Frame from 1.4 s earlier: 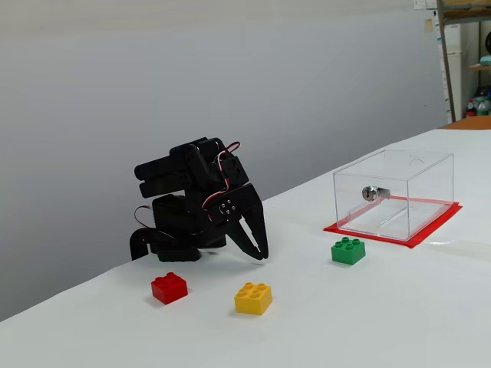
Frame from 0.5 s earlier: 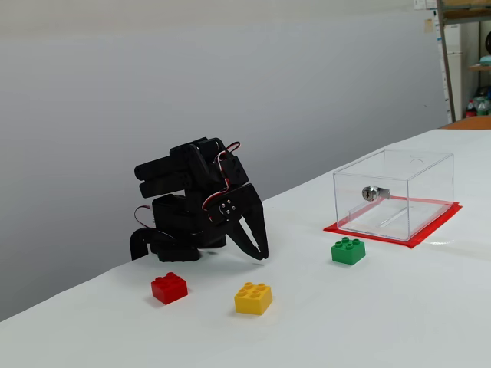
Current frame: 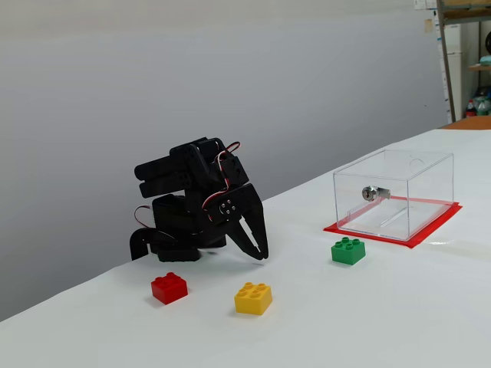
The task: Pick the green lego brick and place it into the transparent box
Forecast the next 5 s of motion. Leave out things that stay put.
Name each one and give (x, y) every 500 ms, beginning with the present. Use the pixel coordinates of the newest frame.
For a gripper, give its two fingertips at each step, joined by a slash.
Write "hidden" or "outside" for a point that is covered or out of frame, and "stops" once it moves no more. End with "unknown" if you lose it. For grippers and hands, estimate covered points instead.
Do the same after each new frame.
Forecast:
gripper: (264, 258)/(264, 258) (264, 258)/(264, 258) (264, 258)/(264, 258) (274, 247)/(274, 247) (285, 221)/(285, 221) (310, 191)/(310, 191) (326, 196)/(326, 196) (344, 208)/(344, 208) (349, 217)/(332, 235) (357, 228)/(340, 247) (356, 242)/(339, 261)

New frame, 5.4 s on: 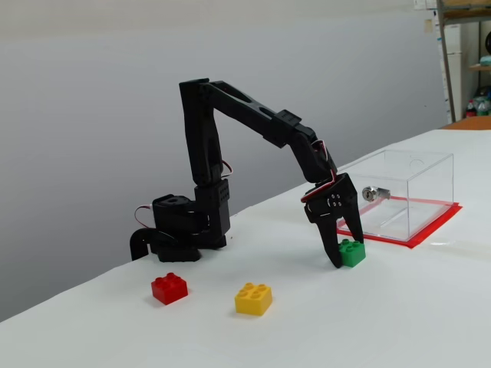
green lego brick: (349, 253) (354, 249) (358, 209) (363, 169) (367, 129) (375, 137) (383, 145) (393, 157) (416, 185) (425, 203) (414, 205)
gripper: (357, 246)/(340, 264) (358, 247)/(349, 257) (368, 226)/(360, 237) (362, 197)/(358, 205) (374, 142)/(373, 148) (383, 134)/(388, 139) (374, 147)/(382, 151) (375, 152)/(383, 156) (375, 152)/(388, 158) (376, 152)/(384, 156) (388, 132)/(389, 132)

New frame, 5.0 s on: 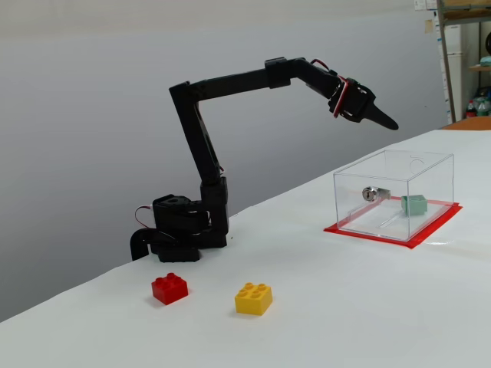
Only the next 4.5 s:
gripper: (388, 132)/(389, 132) (371, 124)/(371, 124) (328, 146)/(328, 146) (304, 183)/(304, 183) (302, 206)/(301, 206) (300, 237)/(300, 237) (281, 256)/(280, 256) (267, 257)/(267, 257) stops

